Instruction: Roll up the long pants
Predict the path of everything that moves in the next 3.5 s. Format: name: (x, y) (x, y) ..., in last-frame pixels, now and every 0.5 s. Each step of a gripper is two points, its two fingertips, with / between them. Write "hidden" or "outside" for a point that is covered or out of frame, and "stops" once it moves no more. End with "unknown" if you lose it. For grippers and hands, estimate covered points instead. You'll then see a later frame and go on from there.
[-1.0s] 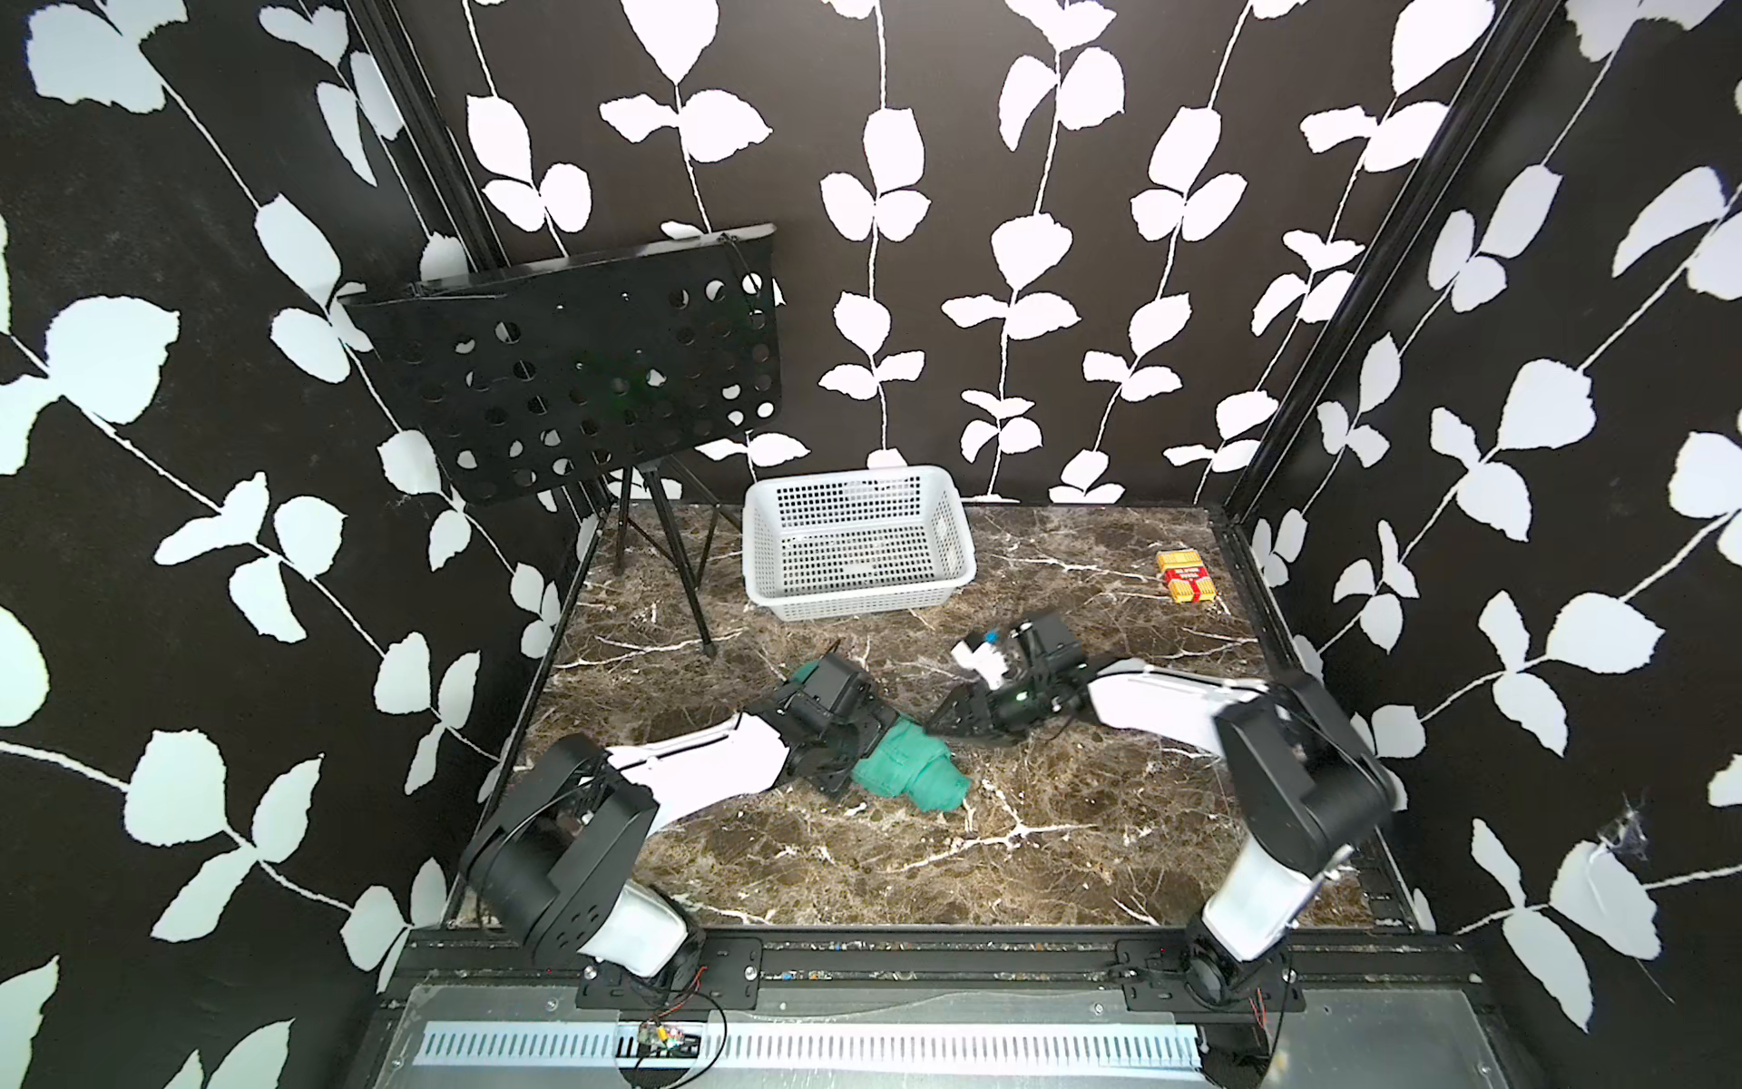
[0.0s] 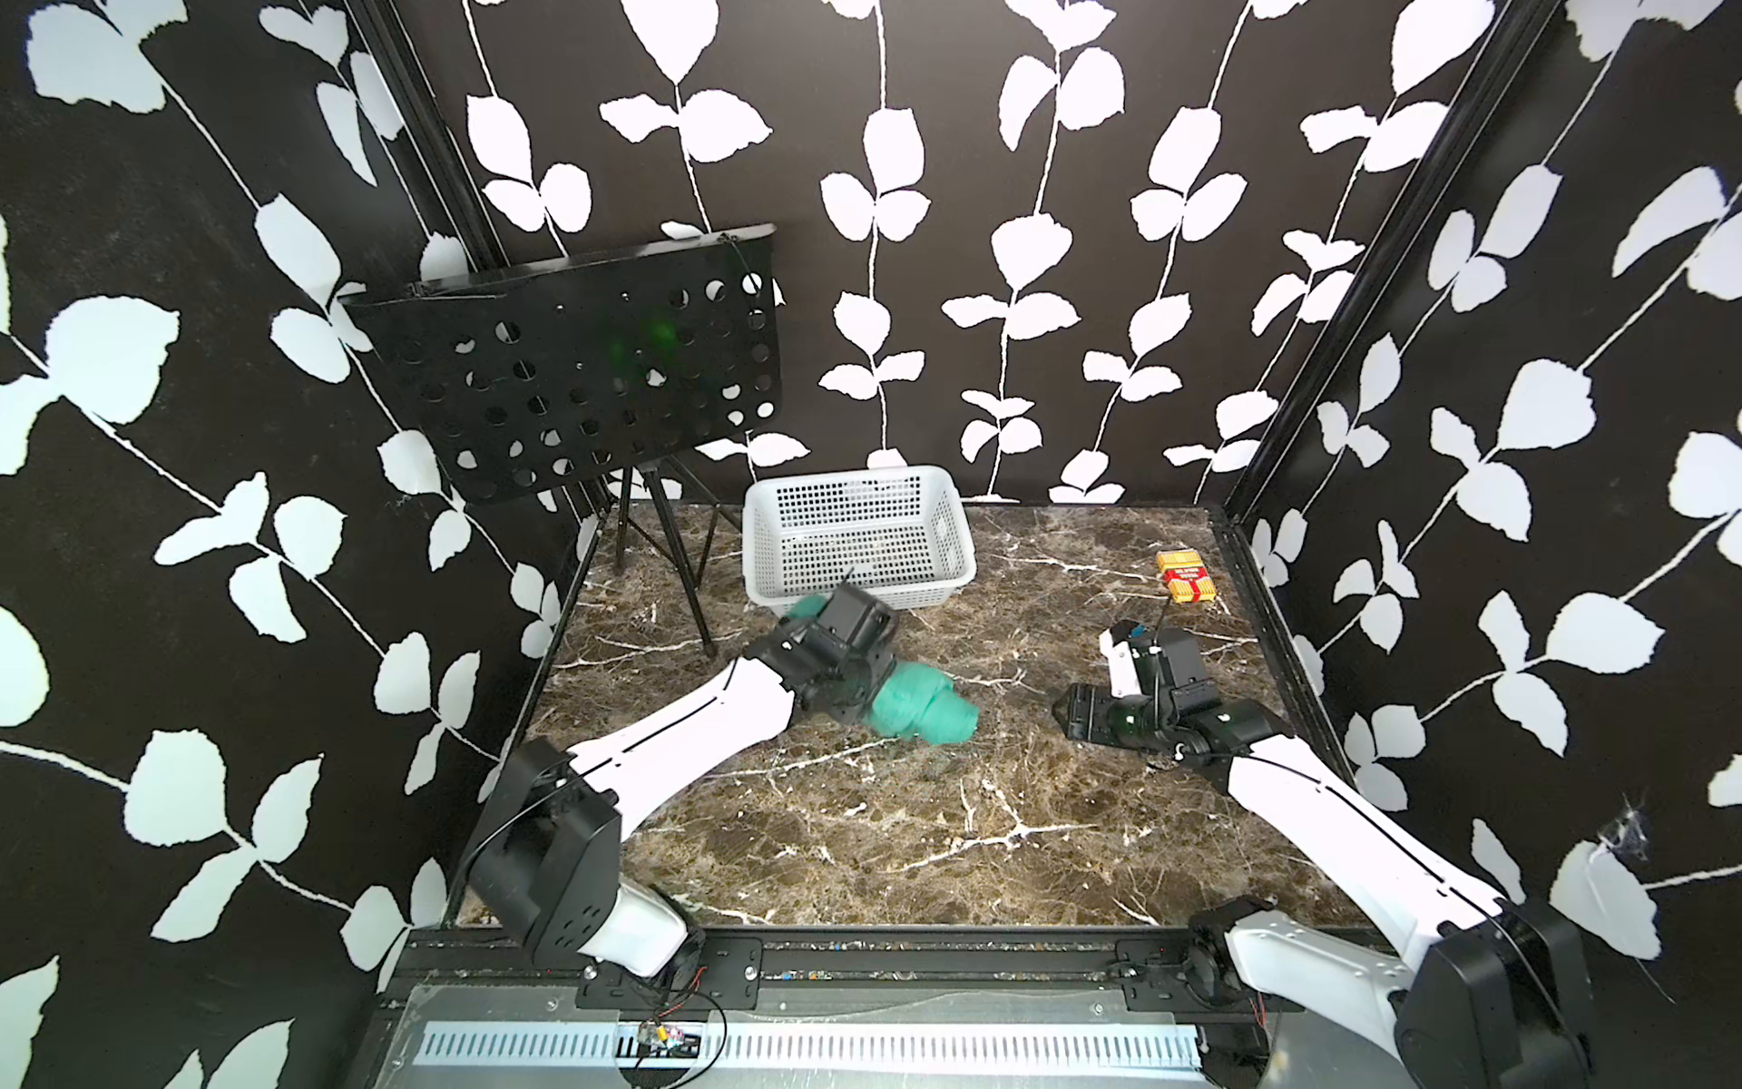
rolled green pants: (885, 681) (880, 541) (871, 510) (871, 537) stops
robot's left gripper: (869, 687)/(883, 663) (868, 530)/(877, 504) (872, 524)/(877, 500) (865, 558)/(873, 503) (763, 548)/(789, 482) (603, 709)/(675, 677) (654, 670)/(722, 666) (661, 651)/(727, 649)
robot's right gripper: (1055, 705)/(1097, 713) (1058, 704)/(1101, 713) (1058, 689)/(1099, 699) (1076, 677)/(1117, 690) (1103, 654)/(1149, 667) (1129, 665)/(1184, 670) (1129, 649)/(1184, 651) (1122, 642)/(1185, 644)

